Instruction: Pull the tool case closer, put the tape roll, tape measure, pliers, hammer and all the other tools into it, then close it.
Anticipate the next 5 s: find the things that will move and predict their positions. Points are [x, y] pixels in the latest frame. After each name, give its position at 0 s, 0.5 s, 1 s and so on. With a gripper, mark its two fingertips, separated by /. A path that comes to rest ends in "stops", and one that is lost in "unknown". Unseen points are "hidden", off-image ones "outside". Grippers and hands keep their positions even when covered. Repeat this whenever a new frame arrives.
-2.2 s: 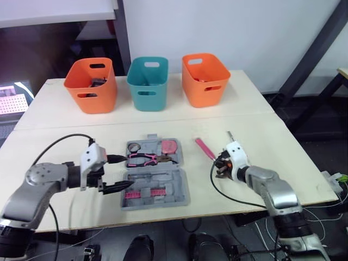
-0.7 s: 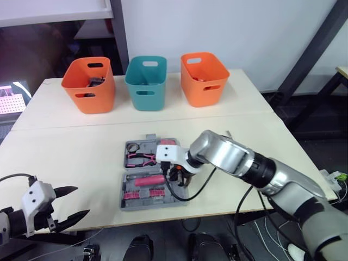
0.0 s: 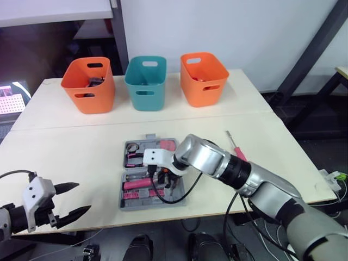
left gripper: [79, 184]/[91, 206] [83, 180]/[94, 202] [93, 175]/[103, 197] [105, 171]/[112, 194] [105, 173]/[111, 197] [104, 175]/[110, 199] [100, 175]/[107, 197] [84, 169]/[95, 185] [54, 171]/[70, 181] [98, 157]/[107, 172] [140, 158]/[140, 181]
right gripper: [157, 183]/[157, 180] [156, 186]/[156, 175] [154, 181]/[155, 172] [153, 173]/[153, 172] [151, 181]/[152, 179] [149, 186]/[150, 184] [160, 176]/[160, 174] [200, 166]/[204, 162] [253, 188]/[277, 183] [252, 179]/[278, 177] [251, 163]/[278, 157]

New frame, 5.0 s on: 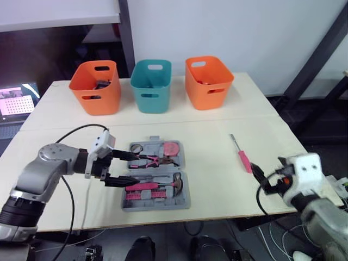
pink-handled screwdriver: [239, 151] [239, 151] [241, 154] [234, 155] [218, 166] [205, 173] [194, 169] [194, 169] [195, 170] [205, 173] [226, 173]
left gripper: [140, 158]/[140, 181] [133, 164]/[137, 188] [125, 171]/[131, 194] [120, 171]/[128, 194] [122, 169]/[130, 192] [126, 166]/[133, 190] [128, 168]/[134, 191] [123, 171]/[131, 194] [119, 172]/[128, 194] [120, 172]/[128, 194] [125, 171]/[132, 193]
right gripper: [251, 163]/[278, 157] [245, 157]/[263, 150] [237, 155]/[244, 151] [227, 155]/[229, 153] [212, 165]/[214, 162] [203, 169]/[205, 166] [209, 158]/[216, 142] [206, 167]/[196, 149] [200, 168]/[195, 159] [205, 172]/[204, 169] [225, 174]/[225, 171]

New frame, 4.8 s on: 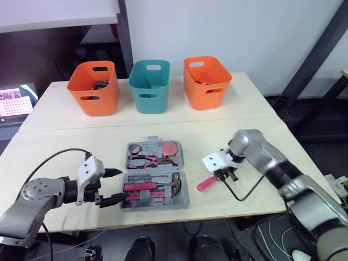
pink-handled screwdriver: [219, 176] [236, 168] [219, 162] [218, 163] [217, 162] [218, 162] [209, 161] [171, 170] [153, 192] [151, 199] [150, 201]
left gripper: [123, 172]/[130, 194] [128, 169]/[134, 192] [130, 161]/[137, 184] [129, 159]/[136, 182] [124, 159]/[130, 182] [121, 162]/[127, 185] [116, 168]/[121, 192] [100, 183]/[105, 210] [88, 193]/[96, 220] stops
right gripper: [219, 177]/[218, 174] [233, 170]/[235, 166] [215, 163]/[220, 159] [212, 166]/[223, 158] [214, 162]/[227, 153] [213, 162]/[220, 156] [203, 161]/[206, 158] [168, 172]/[168, 168] [152, 195]/[152, 190] [148, 202]/[148, 198] [147, 204]/[147, 199]

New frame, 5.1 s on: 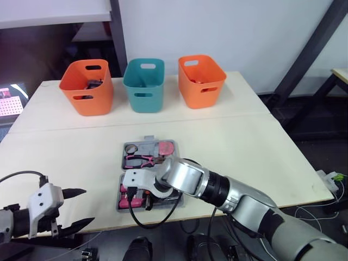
pink-handled hammer: [150, 185] [150, 185] [150, 185] [150, 185] [150, 185] [151, 185] [152, 184] [153, 184] [154, 187] [153, 192] [153, 196]
pink-handled screwdriver: [150, 202] [148, 203] [149, 203] [150, 203] [151, 202] [151, 201] [152, 201] [153, 201] [153, 204] [153, 210] [153, 214]
grey tool case: [154, 175] [154, 175] [154, 175] [154, 175] [154, 175] [154, 175] [154, 175] [155, 175] [156, 178] [156, 183] [155, 186]
left gripper: [86, 191]/[95, 217] [90, 192]/[98, 219] [87, 181]/[97, 204] [84, 169]/[95, 188] [88, 164]/[100, 178] [105, 166]/[112, 175] [123, 168]/[124, 172] [130, 169]/[130, 170] [131, 172]/[131, 173] [130, 177]/[130, 178] [131, 184]/[131, 185]
right gripper: [147, 204]/[147, 200] [134, 204]/[134, 201] [144, 192]/[144, 189] [154, 180]/[154, 178] [162, 172]/[163, 170] [169, 170]/[169, 168] [175, 168]/[176, 167] [178, 168]/[179, 167] [178, 171]/[179, 169] [179, 176]/[179, 174] [179, 175]/[182, 172]

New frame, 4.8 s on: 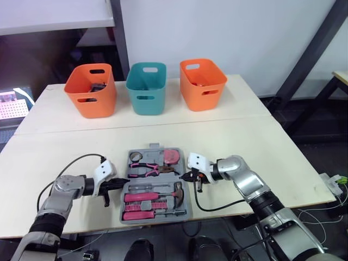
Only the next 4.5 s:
grey tool case: [156, 186] [155, 186] [154, 187] [153, 187] [152, 186] [151, 184] [150, 188] [154, 201] stops
left gripper: [130, 180]/[130, 181] [134, 189]/[134, 191] [138, 199]/[138, 200] [144, 204]/[144, 206] [147, 206]/[147, 208] [147, 206]/[147, 208] [110, 203]/[110, 204] [100, 185]/[100, 187] [98, 172]/[98, 174] [97, 164]/[97, 166]
right gripper: [179, 178]/[179, 177] [180, 169]/[185, 166] [181, 159]/[190, 155] [173, 156]/[180, 154] [164, 150]/[168, 153] [162, 142]/[164, 146] [165, 150]/[167, 153] [171, 194]/[172, 176] [199, 186]/[207, 166] [216, 182]/[227, 160]

